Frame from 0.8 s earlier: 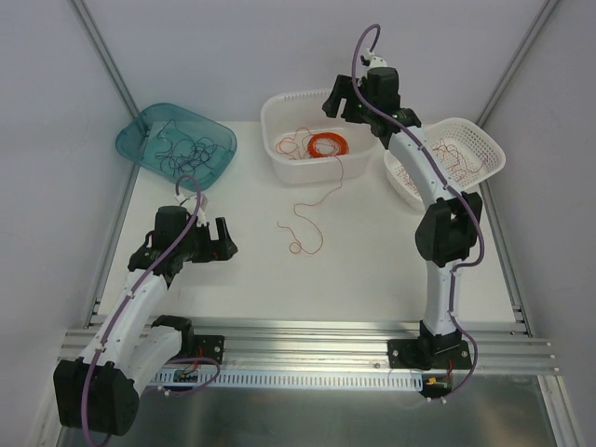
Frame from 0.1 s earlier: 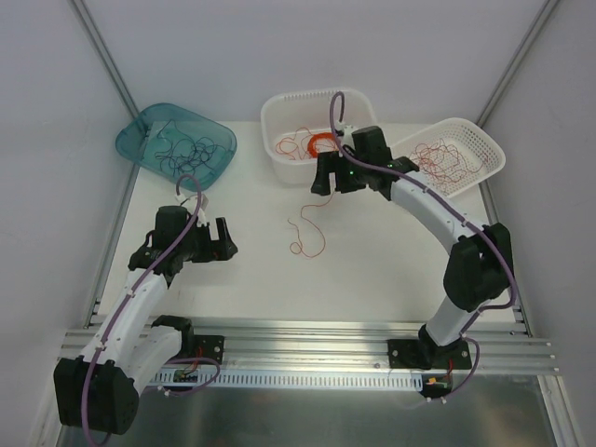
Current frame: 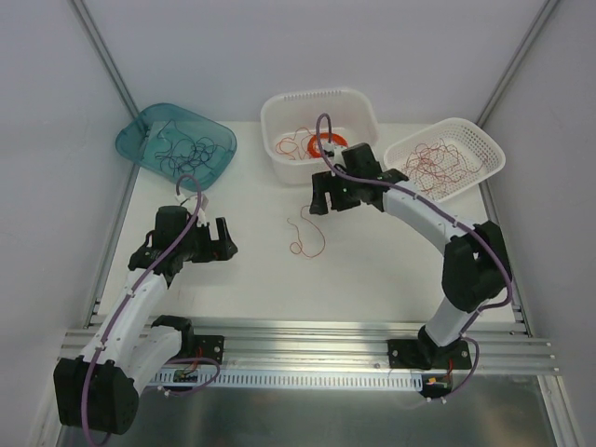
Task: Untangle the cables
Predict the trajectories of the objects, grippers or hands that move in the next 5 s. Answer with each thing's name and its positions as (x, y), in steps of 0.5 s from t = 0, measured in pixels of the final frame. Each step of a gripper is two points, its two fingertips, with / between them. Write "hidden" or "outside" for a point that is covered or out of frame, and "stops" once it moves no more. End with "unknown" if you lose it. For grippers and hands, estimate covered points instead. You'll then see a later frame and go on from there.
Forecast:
thin orange cable: (311, 220) (308, 201) (306, 183) (304, 150) (301, 136) (298, 145) stops
robot's left gripper: (208, 249)/(236, 248) (208, 249)/(236, 248) (208, 249)/(236, 248) (208, 250)/(236, 248) (208, 250)/(236, 248) (208, 250)/(237, 248) (207, 245)/(236, 244) (193, 245)/(225, 243) (145, 273)/(179, 267) (140, 311)/(171, 297) (139, 313)/(169, 297)
robot's right gripper: (312, 210)/(333, 205) (312, 241)/(322, 237) (317, 223)/(317, 223) (326, 114)/(326, 114) (338, 83)/(338, 83) (327, 97)/(360, 93) (392, 122)/(433, 123) (460, 211)/(507, 219) (504, 289)/(548, 301) (517, 310)/(557, 319) (513, 311)/(554, 319)

